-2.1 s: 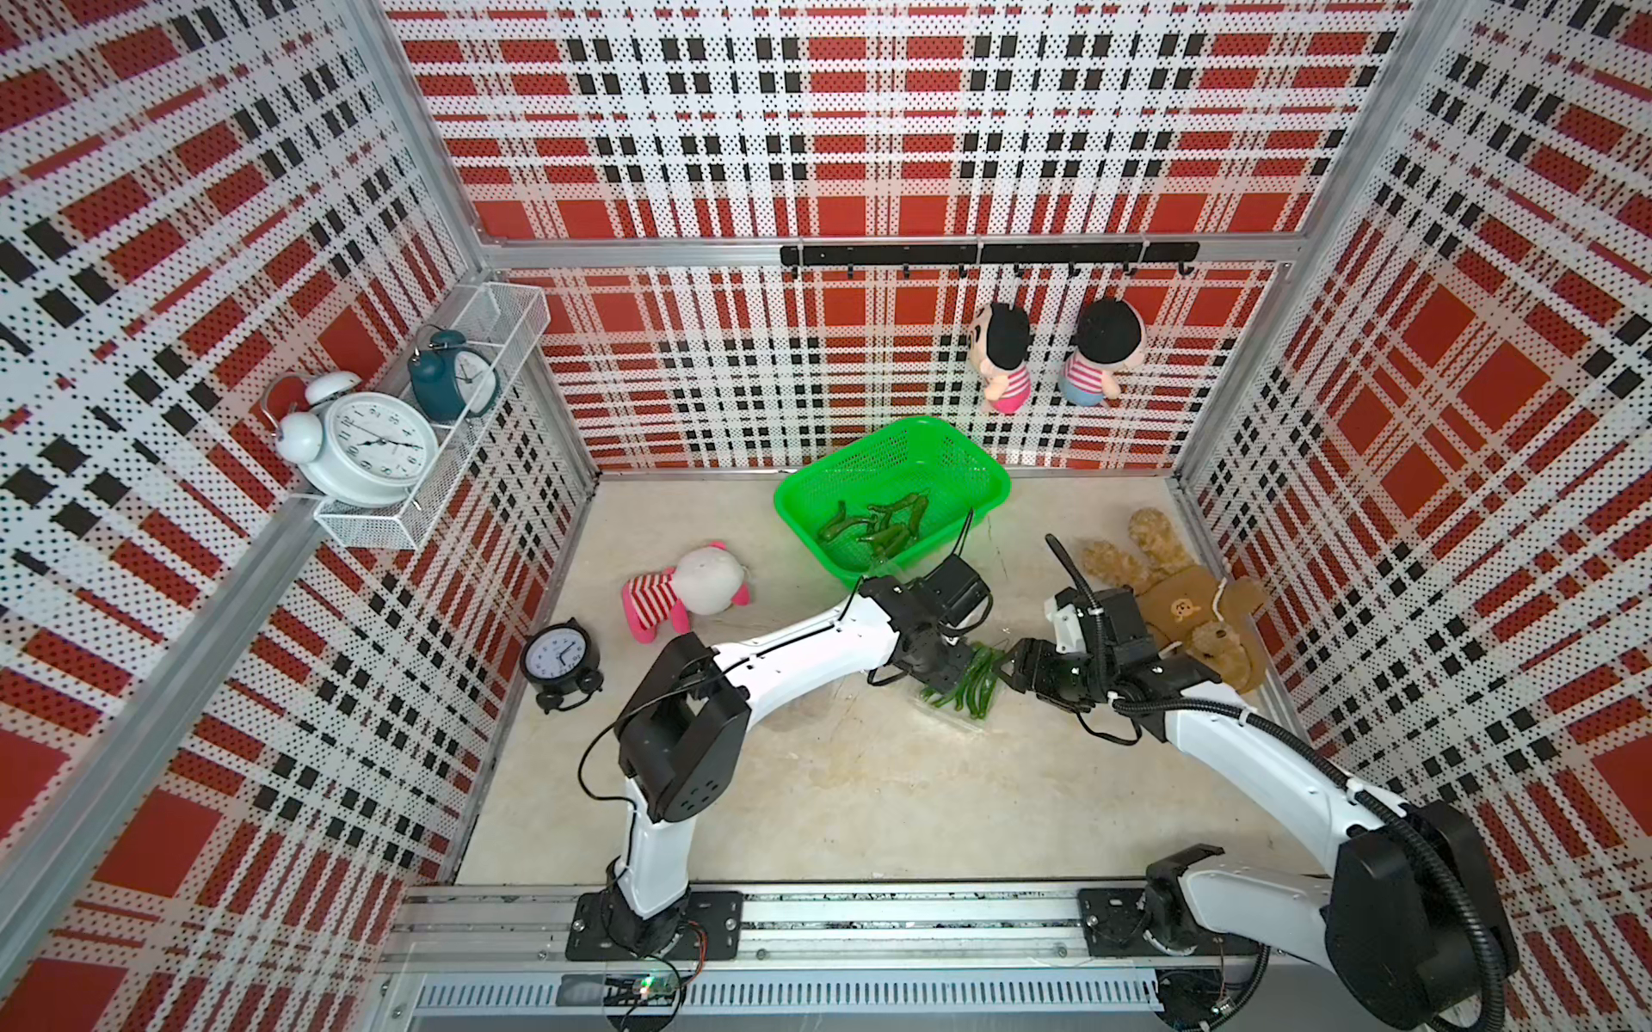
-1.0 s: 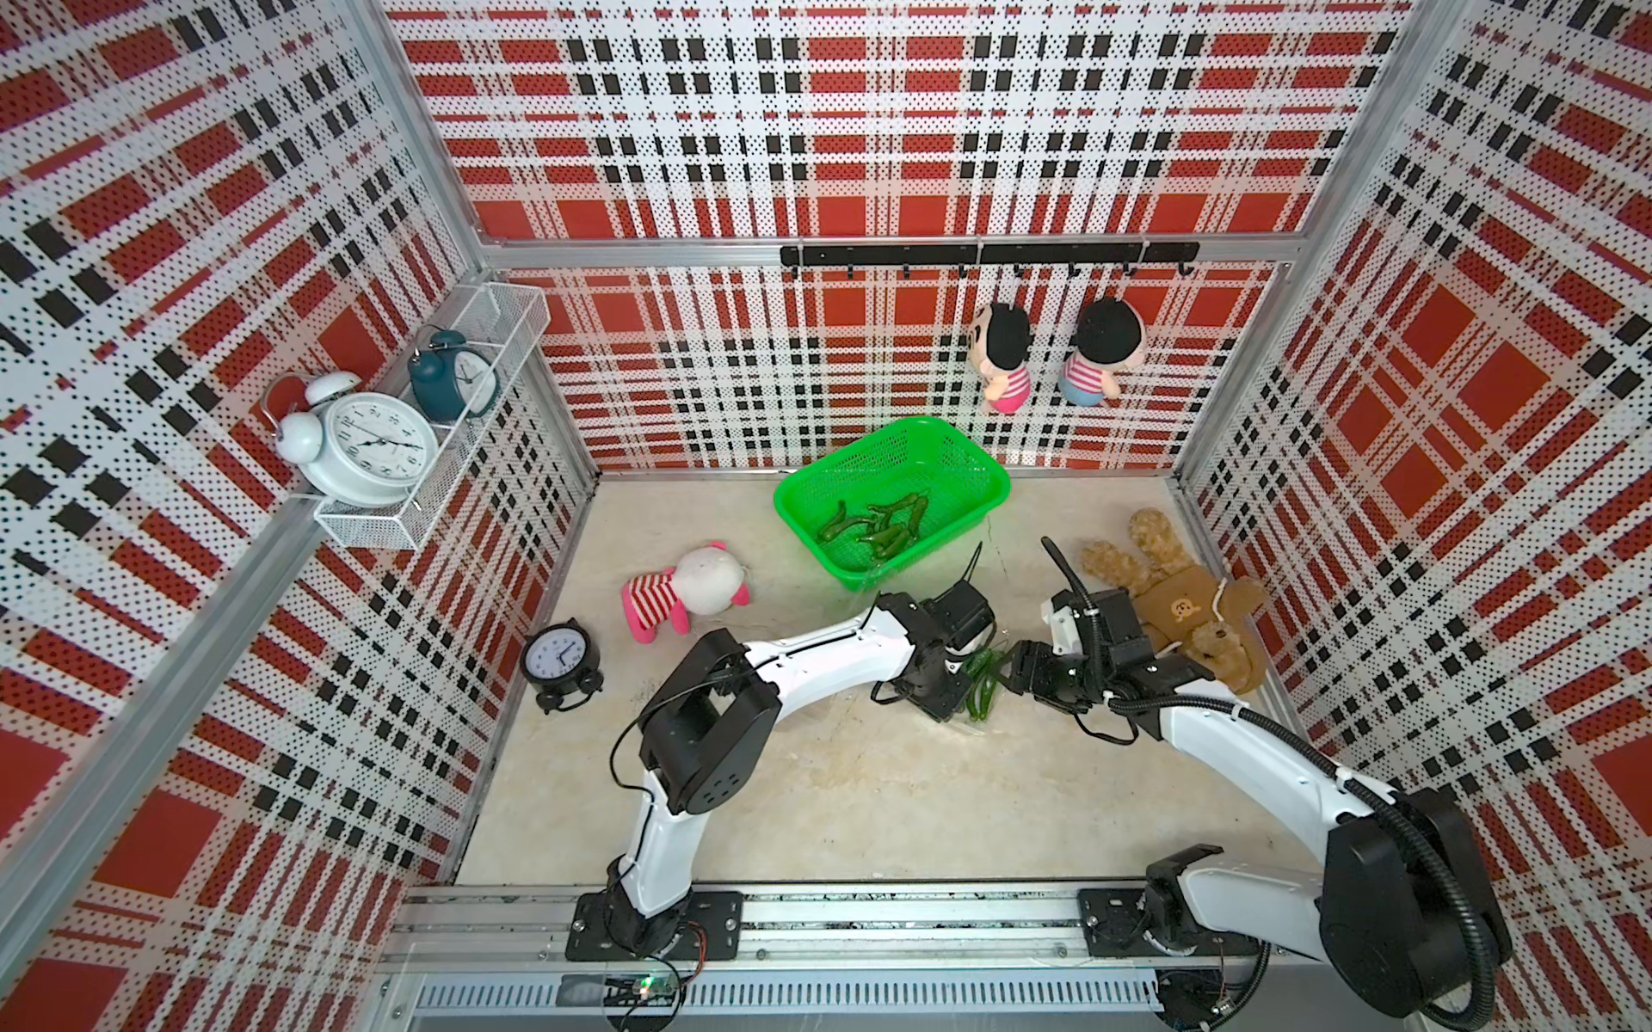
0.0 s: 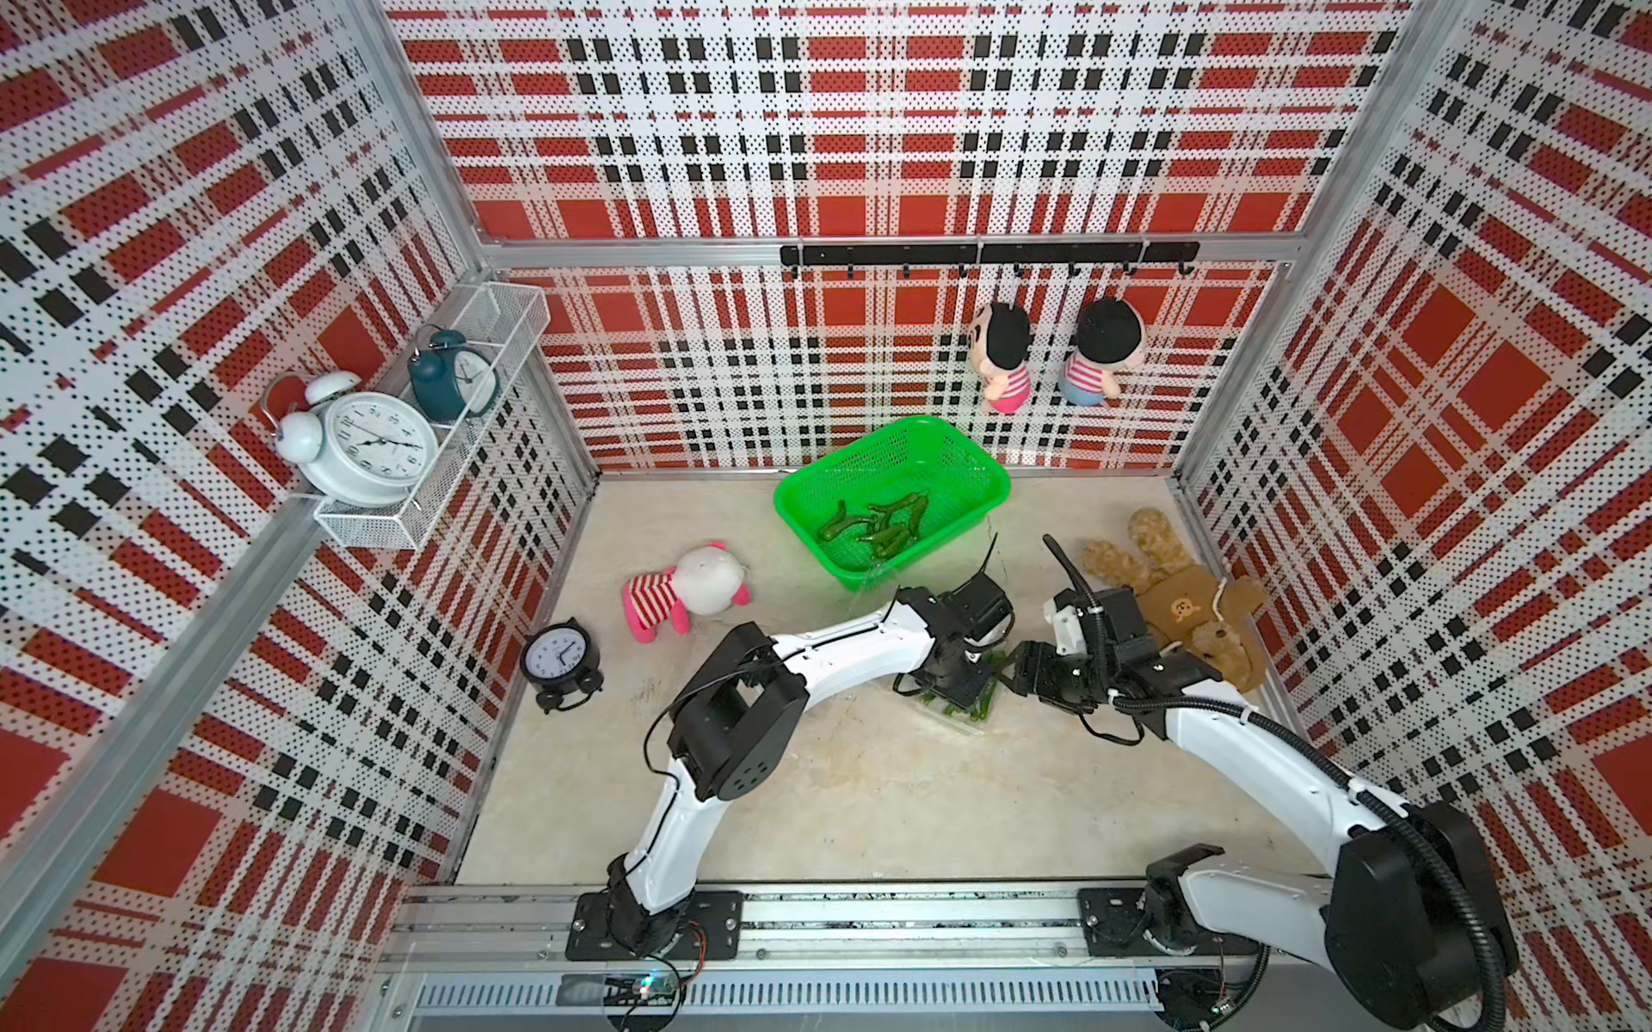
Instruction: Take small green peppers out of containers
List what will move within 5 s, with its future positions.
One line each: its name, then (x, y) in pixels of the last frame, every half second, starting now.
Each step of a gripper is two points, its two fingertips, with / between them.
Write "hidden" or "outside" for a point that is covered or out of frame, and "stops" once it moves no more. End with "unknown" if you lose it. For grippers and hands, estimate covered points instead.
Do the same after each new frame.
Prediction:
small green pepper: hidden hidden hidden hidden (962, 676) hidden hidden hidden (849, 524) hidden (844, 526)
robot's left gripper: (952, 689)/(975, 702) (961, 701)/(963, 702) (968, 654)/(970, 655) (955, 655)/(985, 670) (965, 663)/(982, 672) (969, 661)/(975, 664) (970, 608)/(975, 610) (928, 468)/(932, 468) (871, 513)/(884, 511) (864, 479)/(922, 484) (944, 662)/(993, 690)
robot's right gripper: (995, 672)/(1028, 684) (994, 670)/(1027, 683) (989, 668)/(1021, 681) (991, 669)/(1024, 681) (992, 673)/(1026, 685) (990, 671)/(1023, 684) (988, 647)/(1021, 659) (984, 622)/(1018, 633) (975, 617)/(1009, 629) (978, 623)/(1012, 635) (1016, 625)/(1049, 640)

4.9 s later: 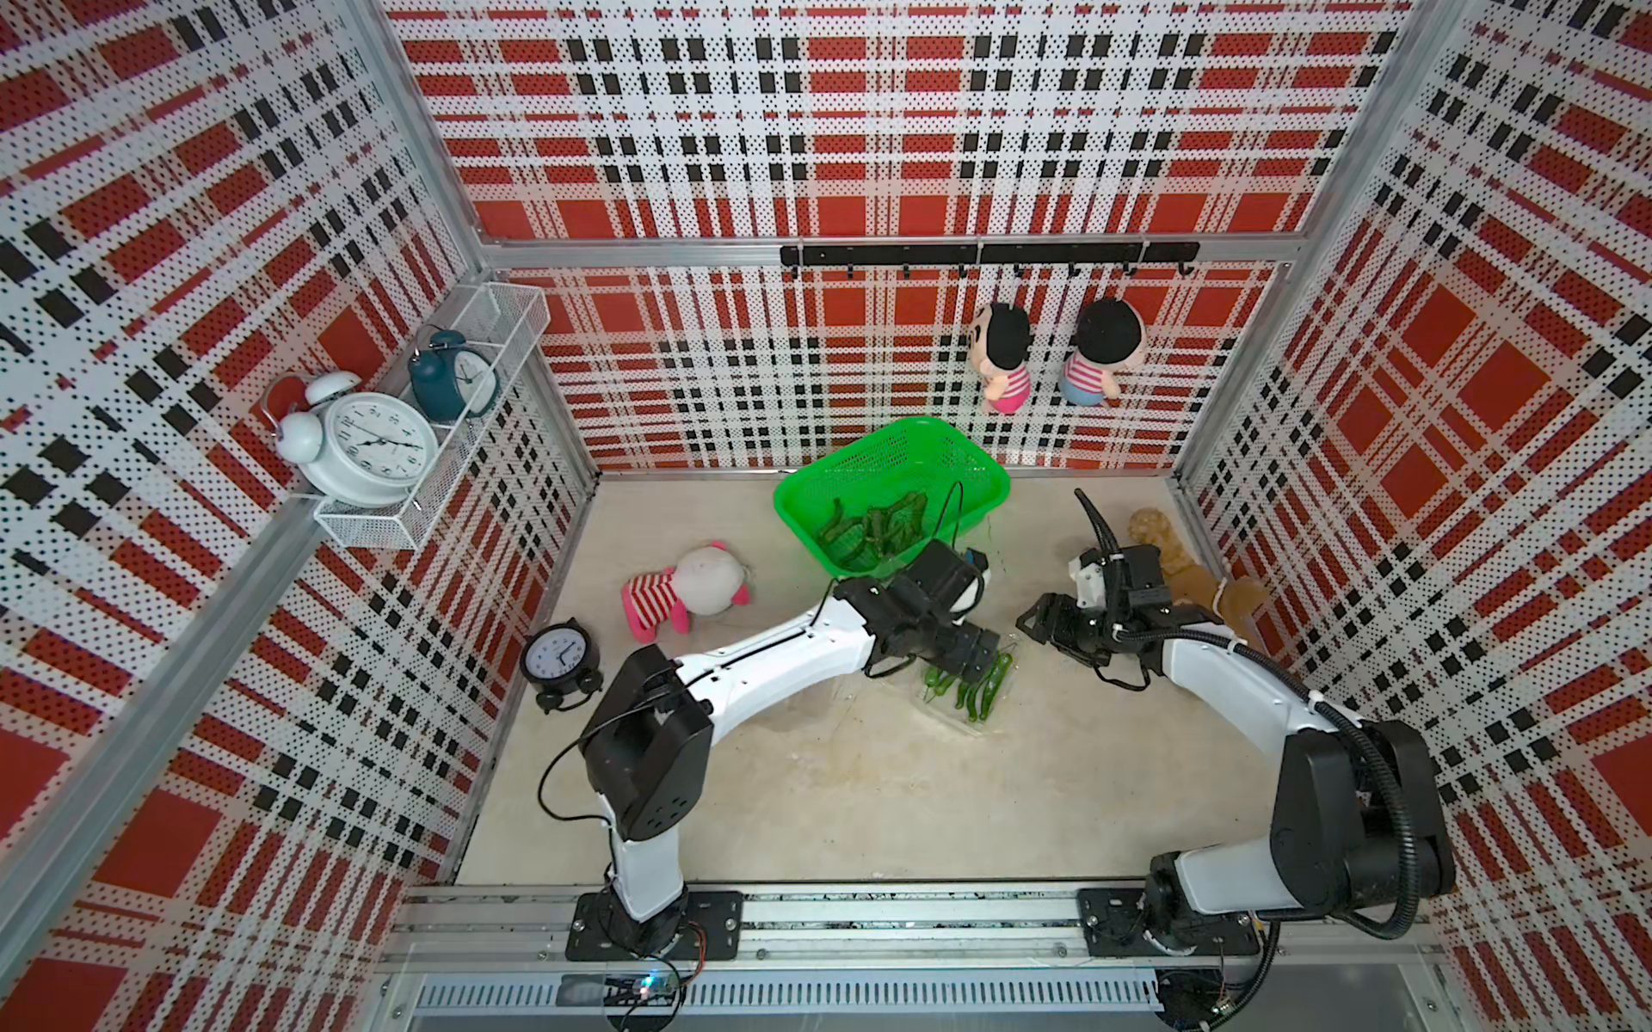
small green pepper: (989, 684) (989, 684) (989, 684) (989, 684) (986, 681) (982, 673) (987, 658) (970, 623) (917, 573) (865, 524) (861, 522)
robot's left gripper: (940, 632)/(991, 657) (959, 670)/(994, 692) (968, 663)/(983, 673) (959, 653)/(999, 680) (946, 645)/(973, 662) (964, 655)/(973, 660) (969, 642)/(975, 644) (955, 565)/(961, 566) (872, 476)/(877, 476) (829, 520)/(878, 510) (846, 453)/(910, 455)
robot's right gripper: (1017, 623)/(1049, 639) (1021, 654)/(1052, 671) (1022, 656)/(1053, 674) (1023, 652)/(1054, 670) (1025, 656)/(1056, 675) (1025, 664)/(1057, 684) (1021, 664)/(1052, 684) (1019, 660)/(1050, 679) (1023, 637)/(1058, 653) (1023, 630)/(1059, 643) (1017, 625)/(1049, 641)

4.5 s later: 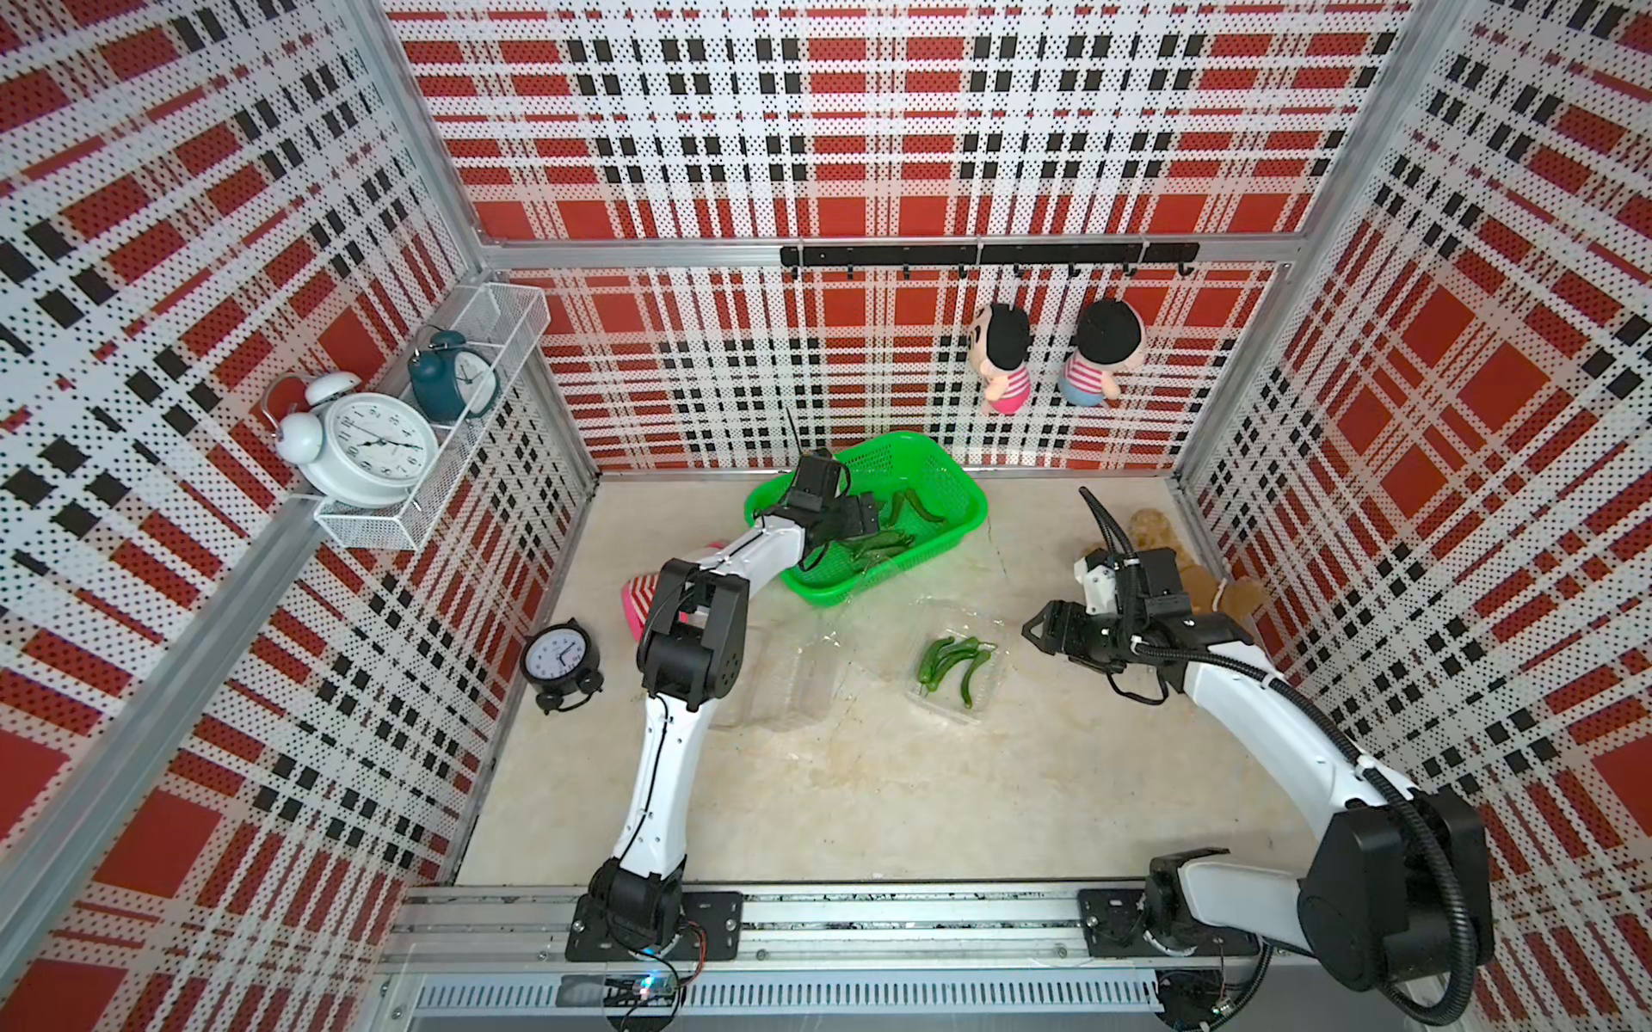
small green pepper: (953, 663) hidden hidden hidden hidden (968, 673) (971, 670) (974, 667) (975, 660) (974, 651) (972, 634)
robot's left gripper: (829, 520)/(878, 510) (846, 453)/(910, 455) (920, 645)/(968, 672) (939, 662)/(975, 684) (948, 667)/(984, 693) (959, 674)/(965, 678) (947, 640)/(972, 658) (944, 662)/(961, 676) (947, 676)/(957, 685) (948, 680)/(951, 683) (952, 646)/(955, 648)
robot's right gripper: (1023, 630)/(1059, 643) (1017, 625)/(1049, 641) (1014, 631)/(1045, 649) (1018, 647)/(1049, 666) (1018, 647)/(1049, 666) (1017, 645)/(1048, 665) (1014, 638)/(1044, 658) (1012, 634)/(1042, 654) (1008, 638)/(1038, 657) stops

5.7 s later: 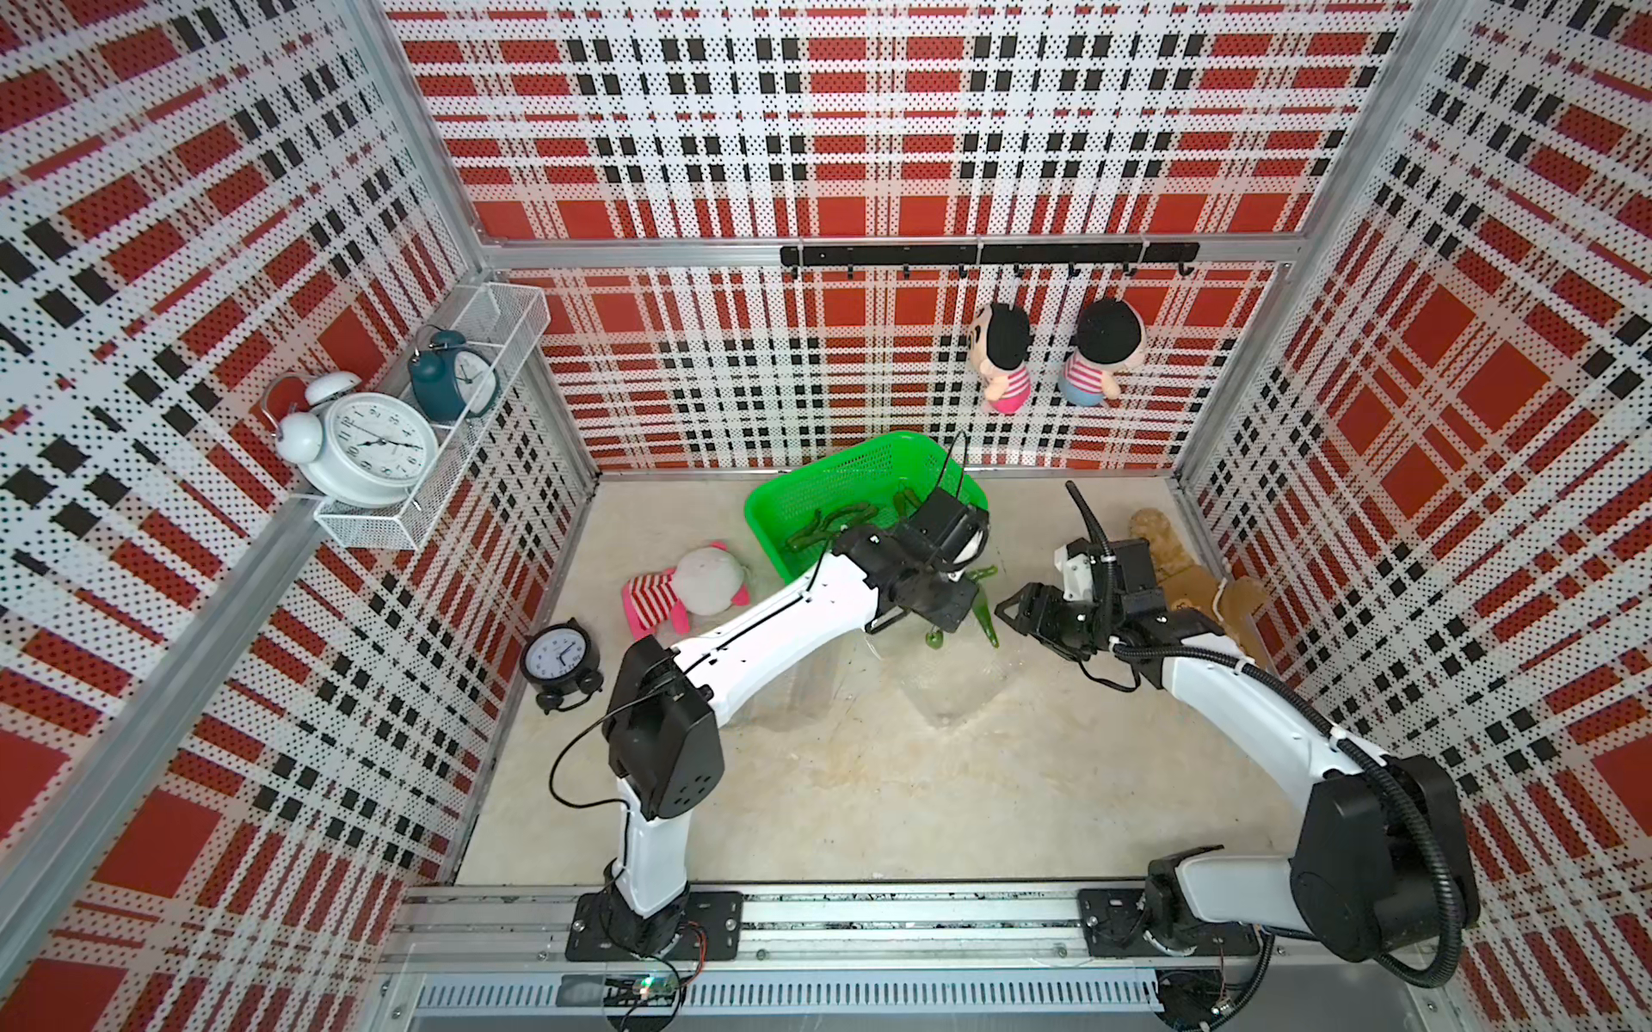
small green pepper: (937, 627) (924, 658) (918, 656) (918, 637) (937, 544) (903, 542) (869, 540) hidden (857, 534) stops
small green pepper: (973, 575) (958, 609) (949, 639) (943, 664) (947, 668) (947, 668) (947, 668) (947, 668) hidden hidden hidden
small green pepper: (986, 617) (968, 648) (959, 662) (954, 676) (963, 689) (963, 689) (963, 689) (963, 689) (963, 689) hidden hidden
robot's left gripper: (949, 599)/(953, 602) (934, 631)/(937, 633) (935, 637)/(938, 638) (920, 619)/(923, 620) (941, 507)/(944, 508) (861, 469)/(864, 469) (816, 546)/(866, 543) (895, 511)/(946, 529) (925, 650)/(961, 678) (938, 670)/(966, 693) (943, 684)/(953, 692)
robot's right gripper: (996, 610)/(1028, 628) (994, 609)/(1025, 627) (949, 649)/(982, 654) (954, 626)/(986, 628) (969, 581)/(1001, 592) (960, 572)/(991, 586) (964, 587)/(995, 603) (963, 580)/(994, 596) (995, 606)/(1026, 624) (1002, 616)/(1033, 636) (1005, 619)/(1036, 640)

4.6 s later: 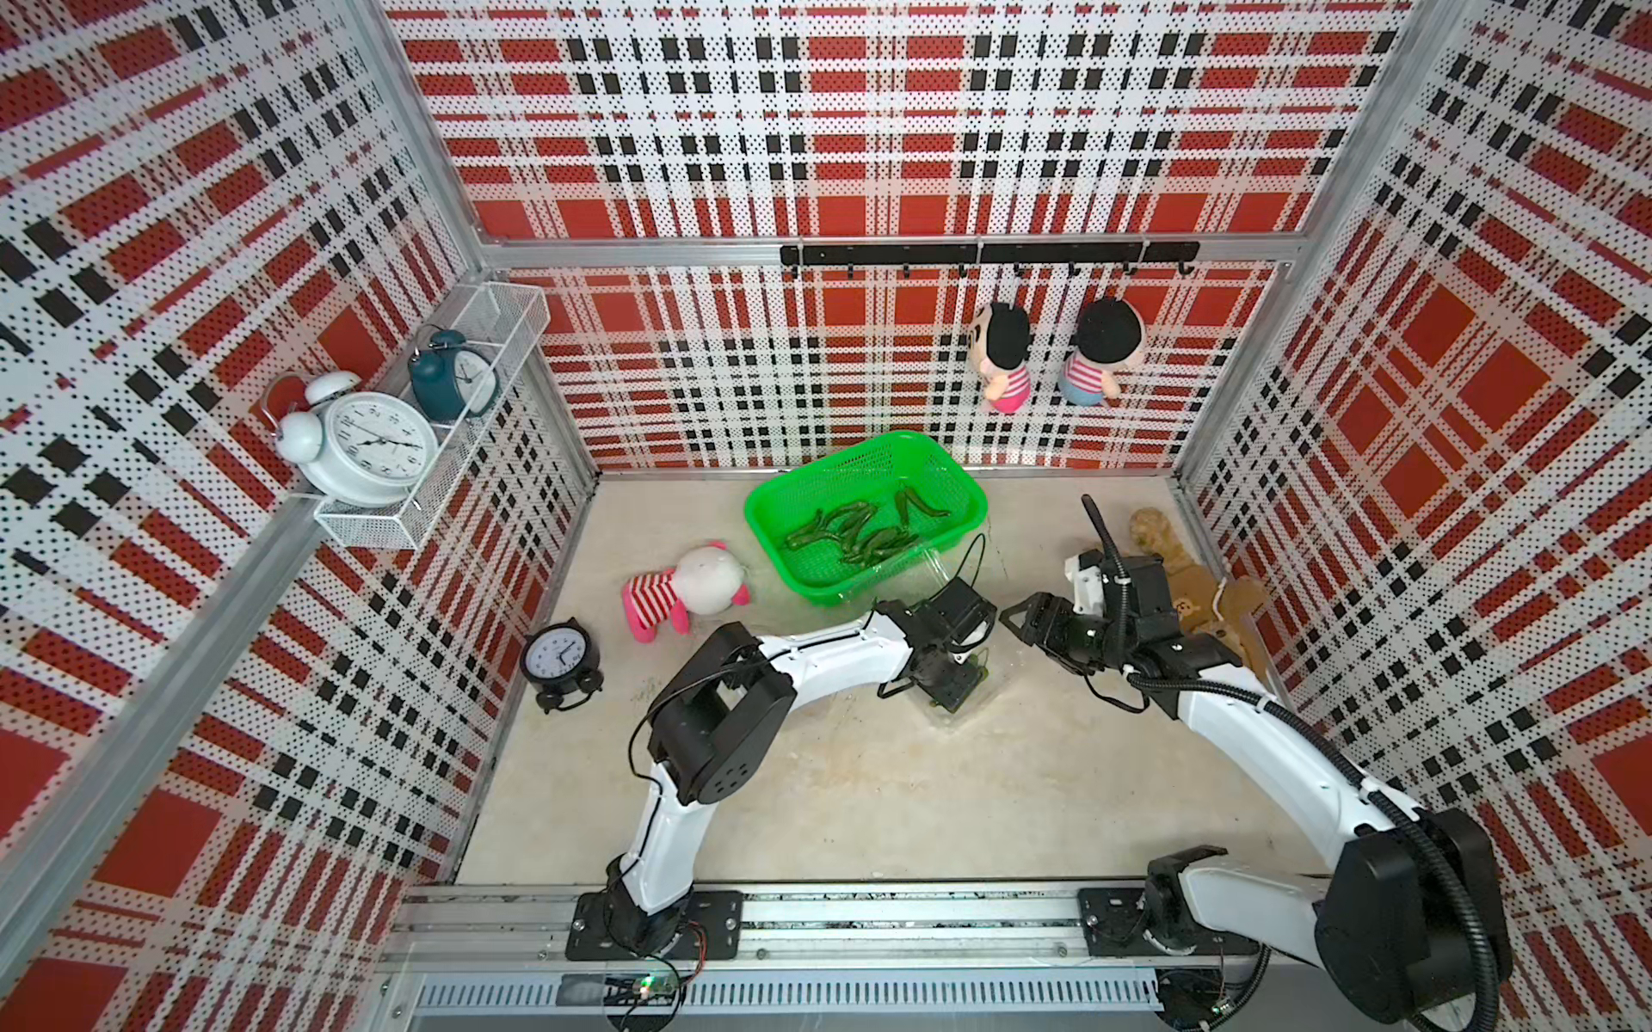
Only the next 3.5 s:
robot's left gripper: (938, 672)/(966, 695) (944, 685)/(949, 689) (951, 613)/(957, 617) (867, 499)/(874, 499) (804, 529)/(862, 526) (684, 562)/(744, 542) (647, 613)/(711, 602) (636, 612)/(701, 599)
robot's right gripper: (1003, 616)/(1034, 637) (1006, 618)/(1037, 638) (1011, 590)/(1043, 612) (997, 586)/(1027, 607) (998, 589)/(1028, 610) (1034, 584)/(1080, 597) (1084, 608)/(1147, 619) (1100, 613)/(1166, 627)

